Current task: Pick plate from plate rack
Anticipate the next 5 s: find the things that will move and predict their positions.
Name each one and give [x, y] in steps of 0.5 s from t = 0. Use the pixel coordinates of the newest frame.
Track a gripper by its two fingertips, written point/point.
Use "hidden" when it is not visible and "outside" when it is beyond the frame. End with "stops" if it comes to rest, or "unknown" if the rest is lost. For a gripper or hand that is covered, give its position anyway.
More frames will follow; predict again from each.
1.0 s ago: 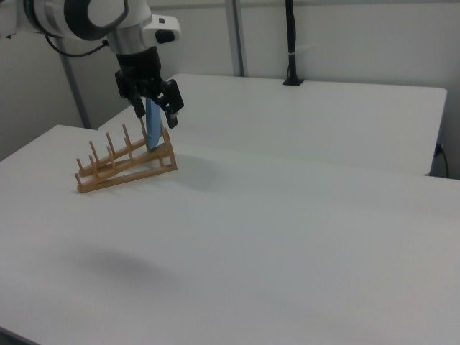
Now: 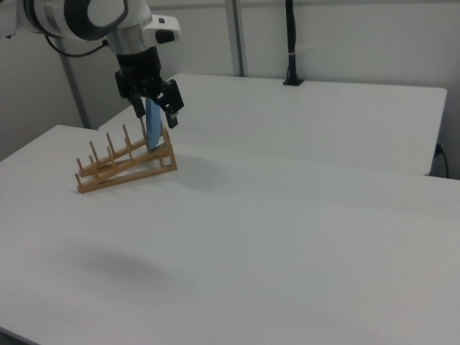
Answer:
blue plate: [153, 117] [153, 117] [153, 117] [153, 117] [153, 117] [153, 117] [153, 117] [153, 117] [153, 117] [150, 111] [145, 102]
gripper: [174, 126]/[144, 117] [174, 126]/[144, 117] [174, 125]/[143, 117] [171, 129]/[140, 122] [174, 102]/[143, 98] [172, 87]/[142, 86] [166, 90]/[138, 90] [167, 103]/[142, 100] [167, 110]/[144, 107] [161, 112]/[153, 111] [157, 112]/[154, 112]

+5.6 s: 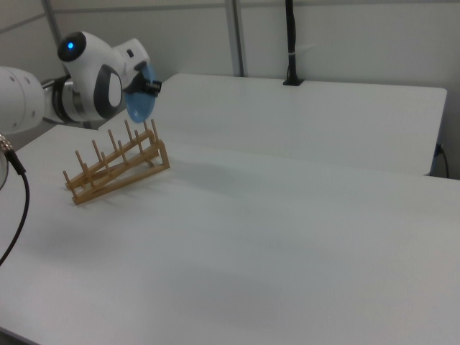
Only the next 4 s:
blue plate: [140, 92] [147, 125] [154, 158] [163, 189] [172, 221] [181, 252] [181, 254] stops
gripper: [157, 95]/[155, 94] [163, 98]/[161, 98] [179, 144]/[176, 144] [206, 199]/[203, 199] [216, 246]/[213, 245] [223, 254]/[214, 252] [236, 211]/[203, 202] [177, 153]/[146, 141] [161, 129]/[132, 121]

